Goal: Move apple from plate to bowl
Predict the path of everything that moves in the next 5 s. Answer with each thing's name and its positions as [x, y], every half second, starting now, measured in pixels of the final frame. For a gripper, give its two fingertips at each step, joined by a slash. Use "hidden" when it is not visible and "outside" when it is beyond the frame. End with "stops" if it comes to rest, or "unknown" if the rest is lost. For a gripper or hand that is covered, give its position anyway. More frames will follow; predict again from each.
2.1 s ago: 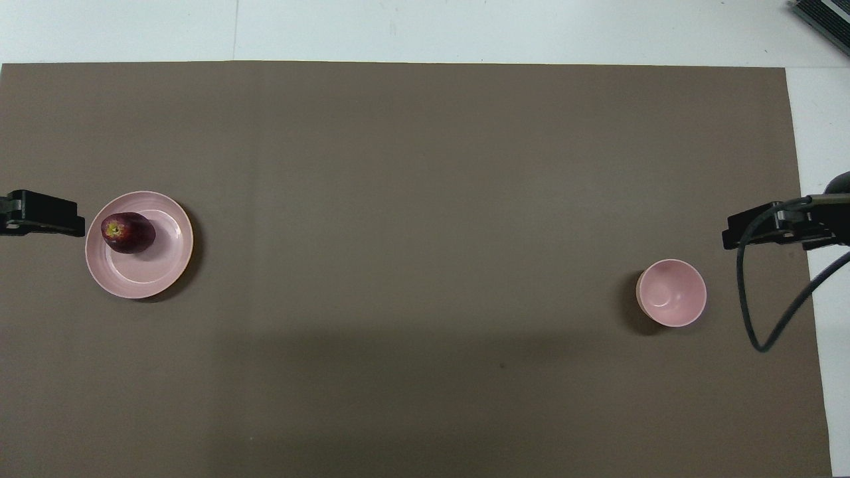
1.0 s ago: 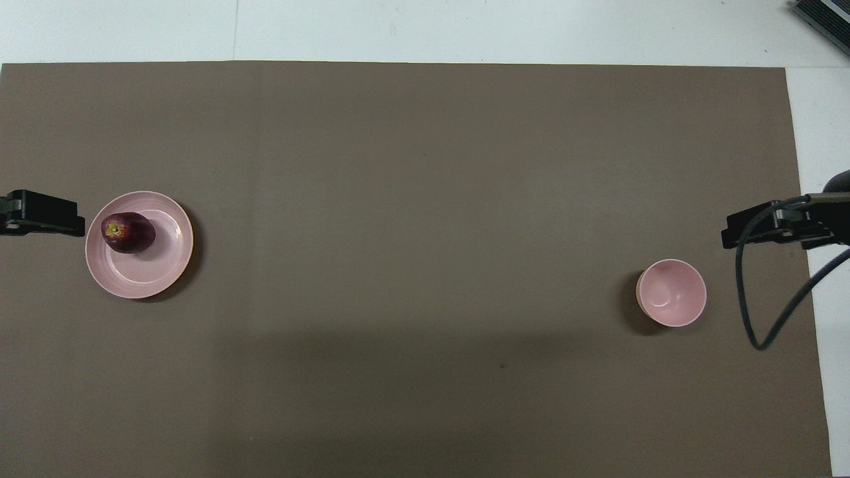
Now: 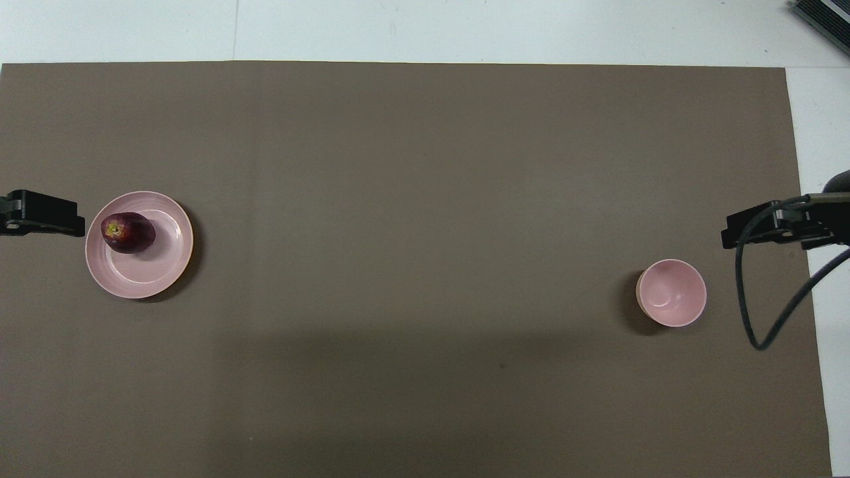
robot's left gripper: [74, 228]/outside [74, 228]/outside [74, 228]/outside [74, 228]/outside [75, 234]/outside [75, 235]/outside [88, 220]/[20, 231] [96, 220]/[36, 230] [128, 226]/[76, 234] [143, 233]/[94, 241] [150, 234]/[103, 242]

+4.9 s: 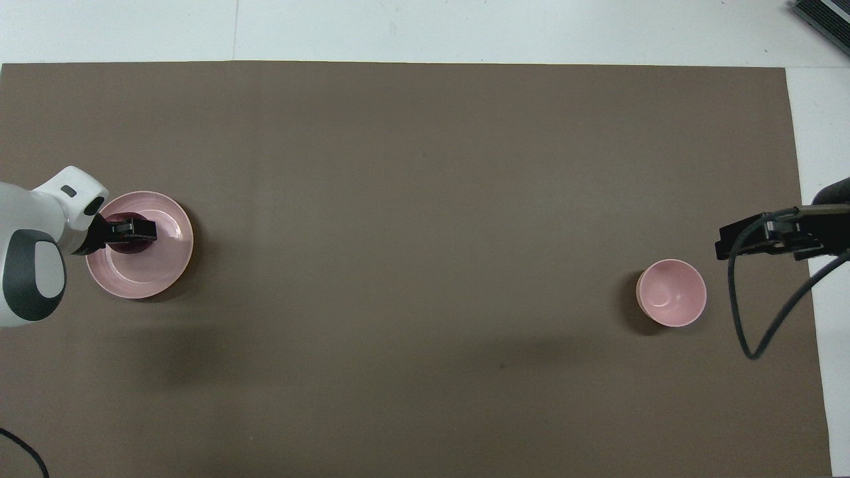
dark red apple: [127, 232] [127, 232] [126, 230] [121, 224] [122, 213] [139, 208] [165, 205] [191, 201] [207, 195] [246, 223] [273, 241]
robot's left gripper: [149, 235]/[101, 243] [155, 236]/[108, 243] [153, 241]/[116, 247] [148, 234]/[111, 239] [141, 213]/[105, 222] [163, 212]/[133, 223] [187, 208]/[166, 222] [210, 205]/[196, 218] [230, 198]/[222, 213] [270, 229]/[259, 240] [297, 251]/[284, 258]
robot's right gripper: [794, 251]/[721, 251] [794, 251]/[721, 250] [795, 240]/[722, 239] [786, 244]/[713, 240] [725, 263]/[661, 242] [633, 282]/[586, 229] [503, 258]/[482, 185] [399, 229]/[401, 155] [323, 258]/[335, 185] [316, 291]/[323, 218] [325, 308]/[322, 235]

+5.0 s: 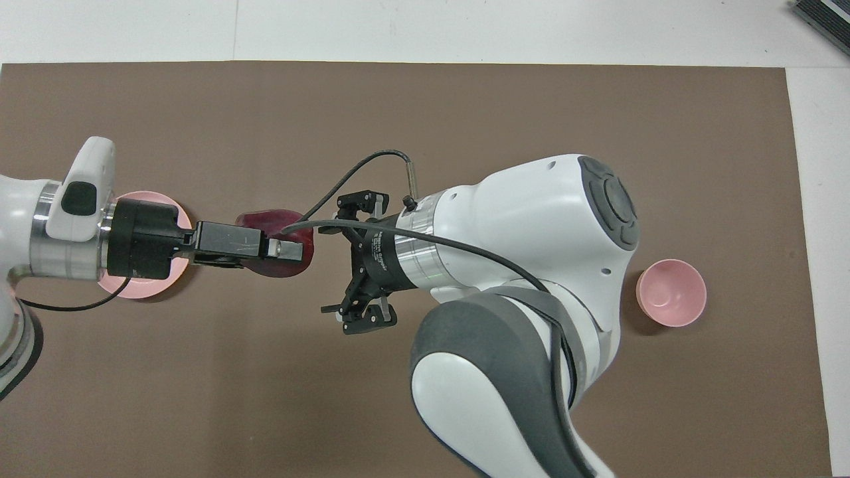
dark red apple: [275, 243] [299, 257] [308, 264] [309, 264] [309, 264] [318, 264] [365, 246] [450, 228] [556, 212] [665, 222] [717, 238]
robot's left gripper: [299, 252]/[285, 259] [321, 268]/[305, 272] [333, 277]/[316, 279] [333, 277]/[316, 279] [330, 276]/[313, 278] [319, 272]/[297, 277] [290, 266]/[252, 273] [207, 255]/[148, 257] [137, 243]/[66, 244] [98, 234]/[19, 236] [97, 229]/[19, 231]
robot's right gripper: [326, 307]/[323, 235] [326, 305]/[323, 232] [322, 302]/[317, 233] [320, 297]/[314, 239] [320, 295]/[313, 240] [324, 294]/[317, 240] [380, 268]/[367, 216] [477, 242]/[450, 194] [570, 216]/[532, 181] [690, 209]/[641, 197] [761, 219]/[708, 216]

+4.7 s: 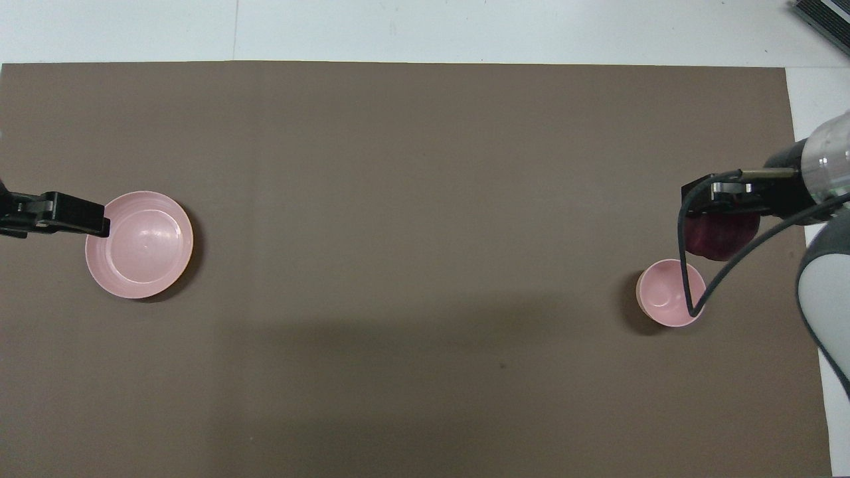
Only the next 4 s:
dark red apple: [721, 230] [712, 247] [693, 261] [675, 281] [669, 289] stops
robot's left gripper: [100, 229]/[22, 230] [90, 230]/[12, 233] [83, 224]/[4, 227] [83, 228]/[3, 231] [89, 227]/[10, 229] [87, 225]/[7, 227] [87, 225]/[8, 227] [89, 225]/[10, 227] [95, 226]/[16, 227]
robot's right gripper: [742, 210]/[687, 208] [755, 228]/[704, 224] [710, 251]/[667, 247] [694, 273]/[657, 269] [691, 280]/[651, 275] [735, 257]/[680, 250] [813, 244]/[744, 236] [841, 240]/[767, 231] [838, 239]/[764, 230]

